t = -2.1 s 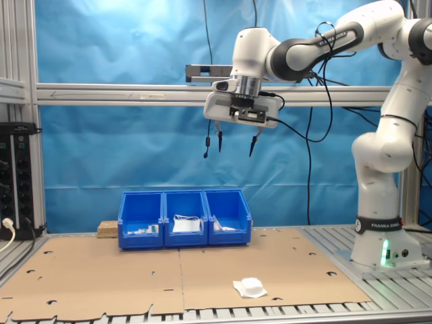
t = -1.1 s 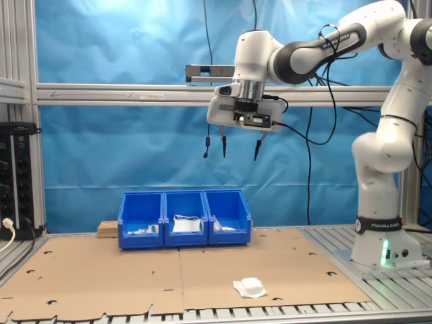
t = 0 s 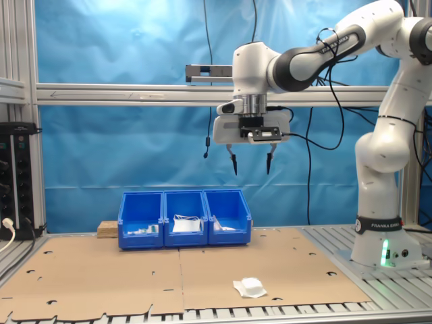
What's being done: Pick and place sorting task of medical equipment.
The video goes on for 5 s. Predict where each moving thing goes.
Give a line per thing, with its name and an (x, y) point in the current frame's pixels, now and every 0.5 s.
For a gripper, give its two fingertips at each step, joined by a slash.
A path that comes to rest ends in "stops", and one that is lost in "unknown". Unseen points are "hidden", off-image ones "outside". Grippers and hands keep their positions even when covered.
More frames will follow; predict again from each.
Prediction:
gripper: (237, 175)/(267, 174) (241, 195)/(271, 192) (246, 220)/(276, 218) (243, 239)/(273, 236) (242, 261)/(272, 258) (235, 264)/(265, 263) (235, 270)/(265, 268) (239, 277)/(268, 275) (241, 280)/(270, 278) (241, 284)/(270, 282) (237, 286)/(267, 285)

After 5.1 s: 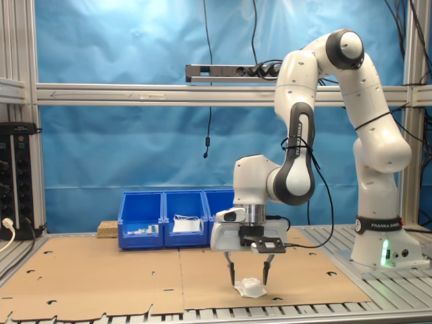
white packaged gauze roll: (250, 288) (250, 288) (250, 288) (250, 288) (250, 288) (250, 288) (250, 288) (251, 286) (253, 283) (254, 283) (245, 270)
gripper: (235, 285)/(264, 284) (234, 288)/(264, 288) (237, 293)/(266, 292) (236, 292)/(265, 292) (235, 292)/(265, 292) (235, 292)/(265, 292) (235, 292)/(265, 292) (235, 292)/(265, 292) (247, 292)/(260, 292) (250, 292)/(256, 292) (240, 279)/(245, 280)

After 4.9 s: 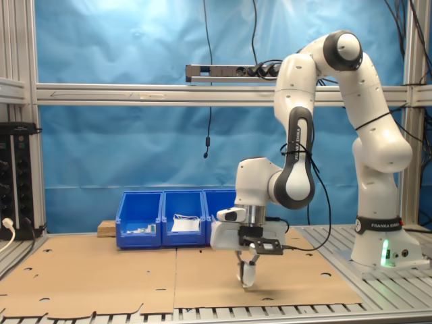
white packaged gauze roll: (247, 274) (235, 252) (221, 228) (217, 205) (223, 195) (229, 185) (233, 177) (231, 176) (230, 179) (230, 182) (230, 183)
gripper: (244, 283)/(249, 283) (229, 260)/(234, 261) (216, 237)/(221, 239) (211, 213)/(215, 215) (216, 194)/(220, 196) (225, 186)/(229, 187) (231, 184)/(235, 184) (228, 181)/(232, 181) (228, 186)/(232, 186) (230, 190)/(233, 191) (229, 190)/(232, 190)

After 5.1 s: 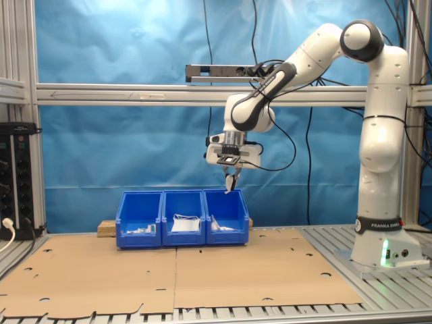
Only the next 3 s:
white packaged gauze roll: (230, 184) (228, 183) (228, 183) (228, 190) (228, 218) (230, 222) (230, 222)
gripper: (229, 190)/(232, 190) (227, 189)/(230, 190) (226, 189)/(230, 190) (227, 189)/(230, 189) (223, 188)/(234, 190) (218, 186)/(237, 189) (210, 173)/(232, 177)

